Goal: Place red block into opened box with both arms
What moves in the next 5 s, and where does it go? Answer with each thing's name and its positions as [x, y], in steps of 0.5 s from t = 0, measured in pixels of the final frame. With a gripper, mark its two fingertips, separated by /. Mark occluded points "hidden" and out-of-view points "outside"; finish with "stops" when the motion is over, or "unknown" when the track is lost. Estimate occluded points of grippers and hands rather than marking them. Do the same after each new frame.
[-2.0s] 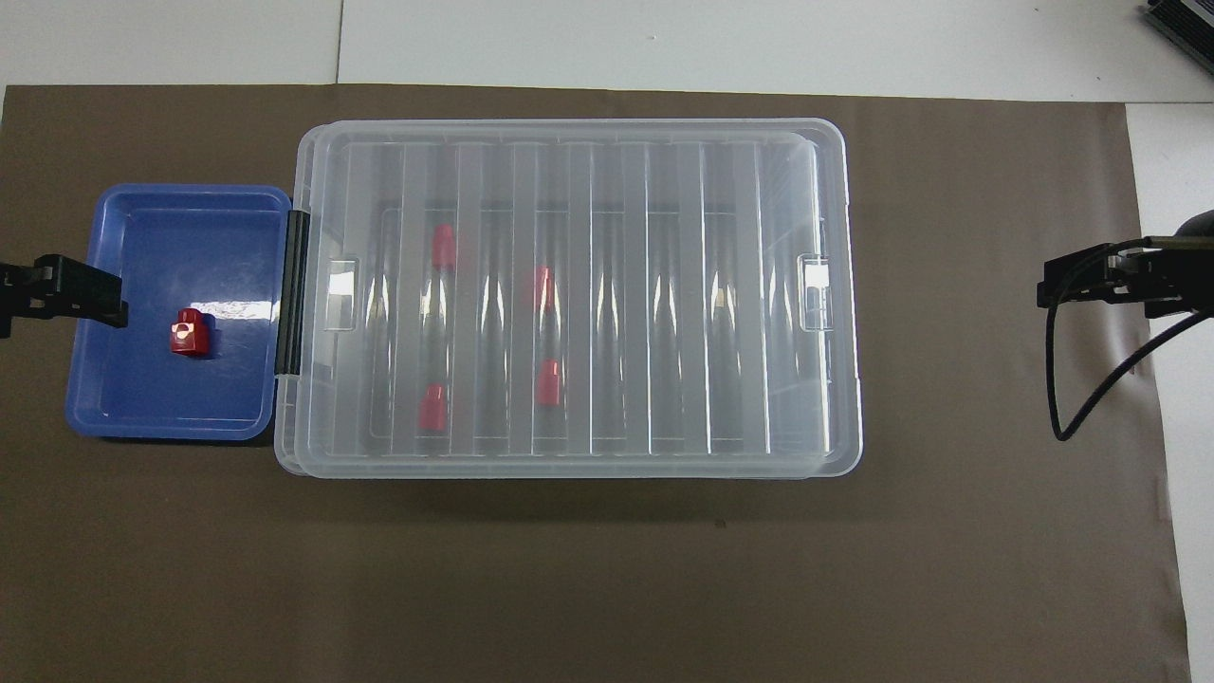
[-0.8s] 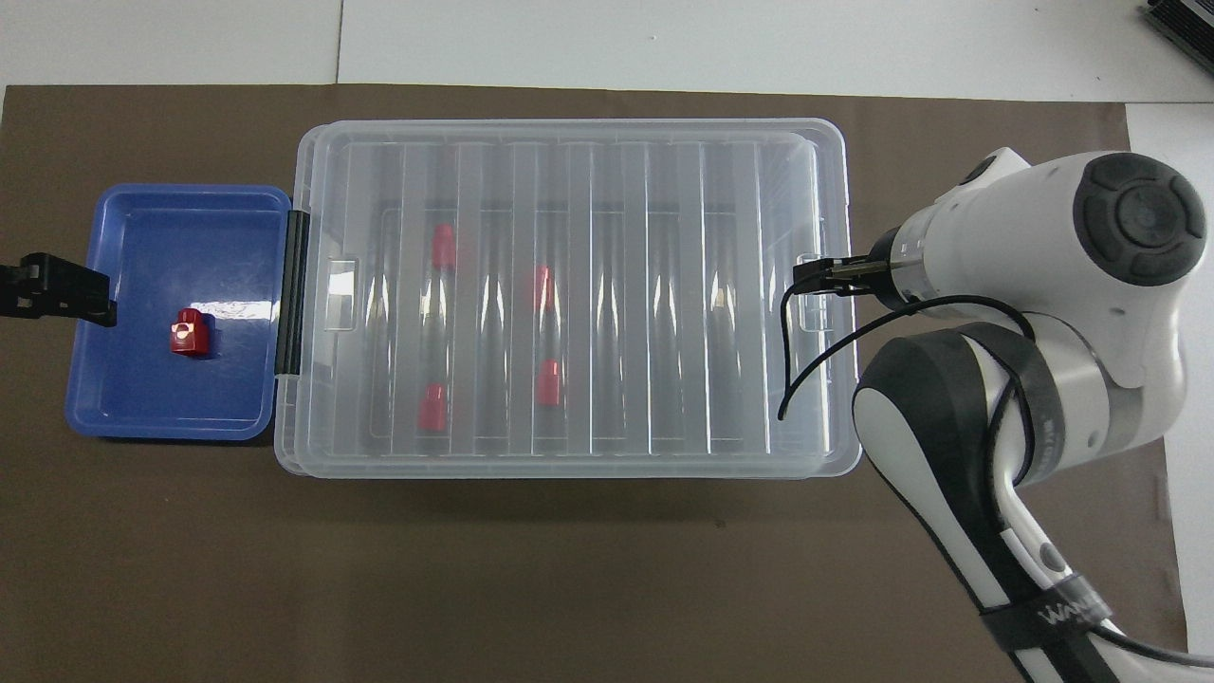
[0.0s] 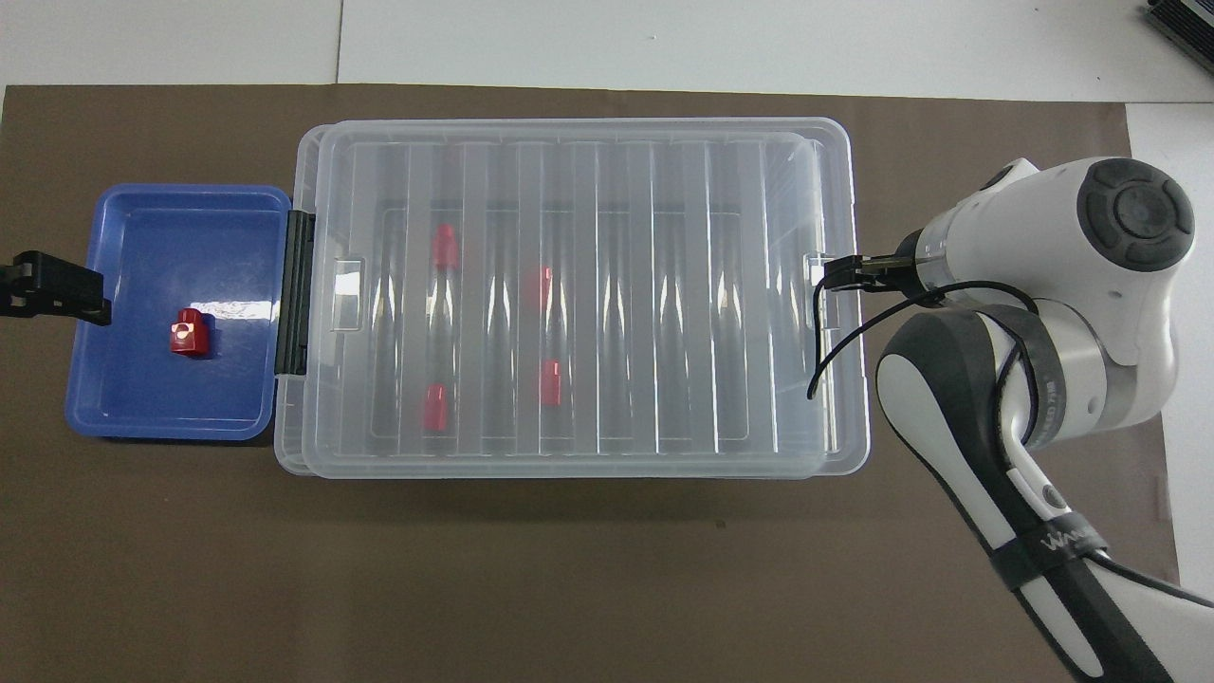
clear plastic box lid: [584, 298] [659, 298] [703, 298] [724, 298] [739, 301] [756, 303] stops
red block: [190, 334] [190, 334] [190, 334] [190, 334] [190, 334] [190, 334] [189, 334] [180, 331] [164, 305] [219, 286] [307, 271]
robot's left gripper: [96, 311]/outside [40, 287]/outside [87, 273]/outside [165, 284]/[87, 288] [207, 306]/[137, 309] [204, 314]/[135, 319] [206, 321]/[164, 324] [197, 321]/[172, 323] [161, 289]/[132, 293] [194, 270]/[161, 280] [326, 245]/[296, 259]
robot's right gripper: [913, 281]/[837, 281] [987, 273]/[908, 273] [1030, 274]/[950, 272] [1055, 286]/[974, 281] [1079, 297]/[996, 289] [1102, 301]/[1019, 291] [1108, 296]/[1023, 286] [1172, 298]/[1072, 287] [1189, 322]/[1085, 309] [1166, 322]/[1063, 309] [1169, 335]/[1066, 321]

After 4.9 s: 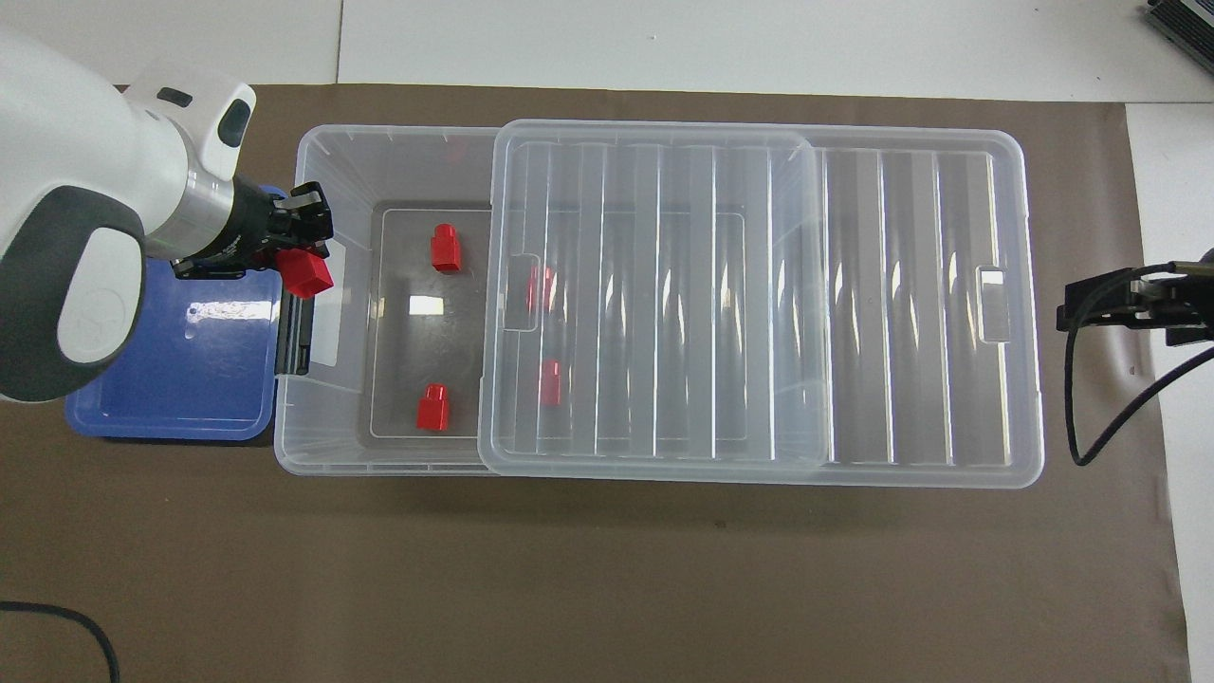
red block: [302, 269] [357, 284] [398, 297] [420, 308] stops
robot's left gripper: [317, 245]/[286, 259] [382, 261]/[355, 272] [403, 275]/[379, 285] [430, 289]/[407, 298] [430, 293]/[405, 302] [440, 286]/[392, 308] [441, 287]/[387, 318] [412, 288]/[351, 323] [394, 285]/[328, 329] [267, 294]/[171, 338] [80, 350]/outside

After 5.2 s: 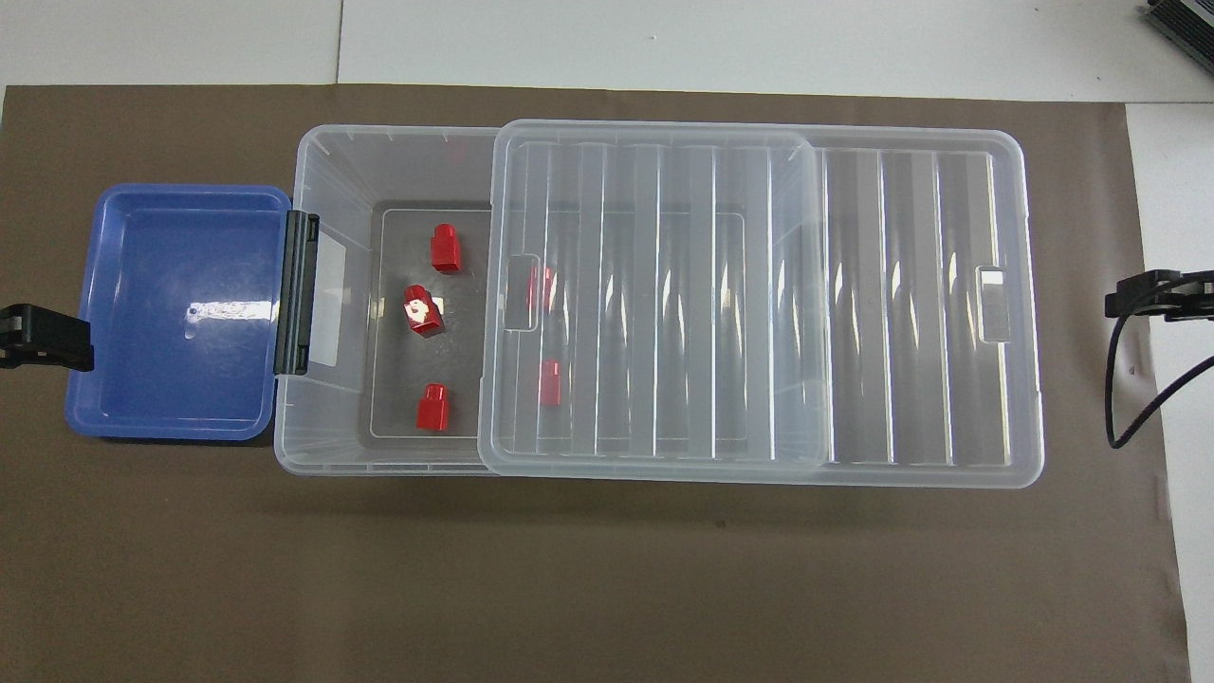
clear plastic box lid: [759, 304] [759, 304] [757, 304] [734, 303] [680, 301] [628, 300] [593, 300] [580, 300] stops
robot's left gripper: [78, 357]/outside [117, 367]/[9, 375] [106, 359]/outside [107, 360]/outside [100, 360]/outside [97, 360]/outside [97, 360]/outside [97, 360]/outside [97, 361]/outside [97, 360]/outside [101, 332]/outside
robot's right gripper: [1171, 308]/[1114, 304] [1116, 276]/[1115, 276] [1054, 268]/[1054, 268] [1007, 267]/[1007, 267] [950, 265]/[949, 265] [895, 266]/[894, 266] [870, 269]/[870, 269] [856, 270]/[856, 270] [856, 270]/[855, 270] [855, 270]/[855, 270] [937, 261]/[936, 261]

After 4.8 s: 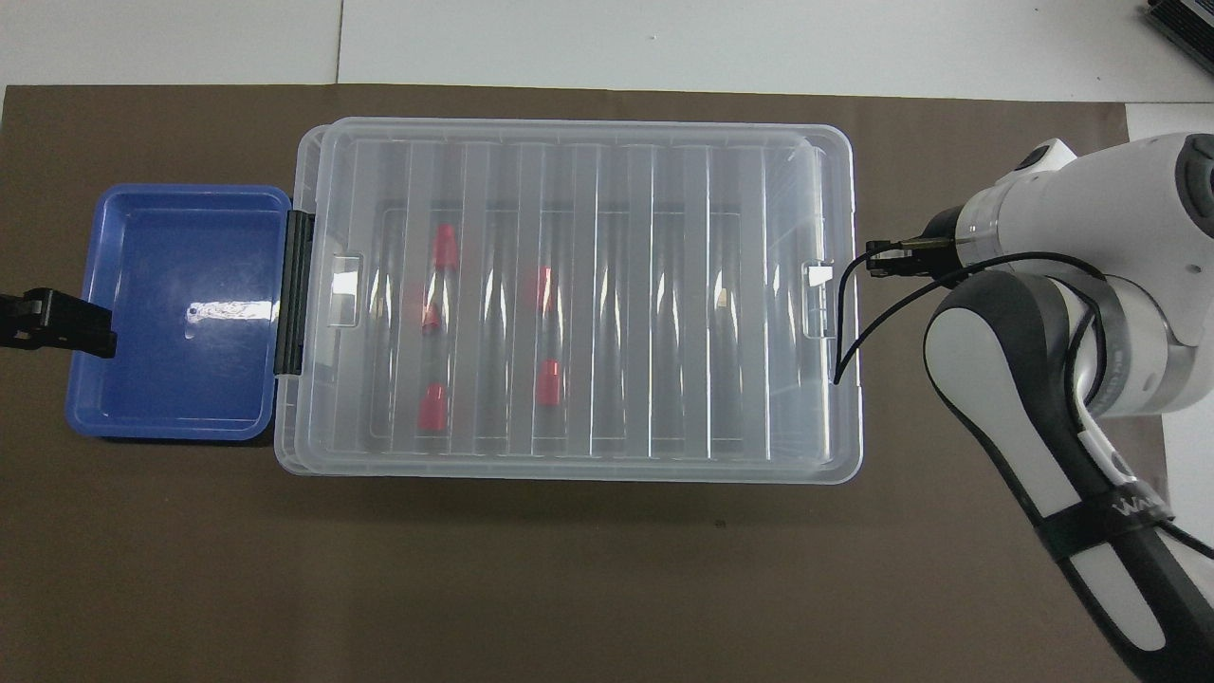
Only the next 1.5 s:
robot's left gripper: [100, 342]/outside [98, 313]/outside stops
robot's right gripper: [881, 265]/[881, 265] [1018, 270]/[995, 271] [1161, 320]/[1059, 312] [1162, 323]/[1058, 315]

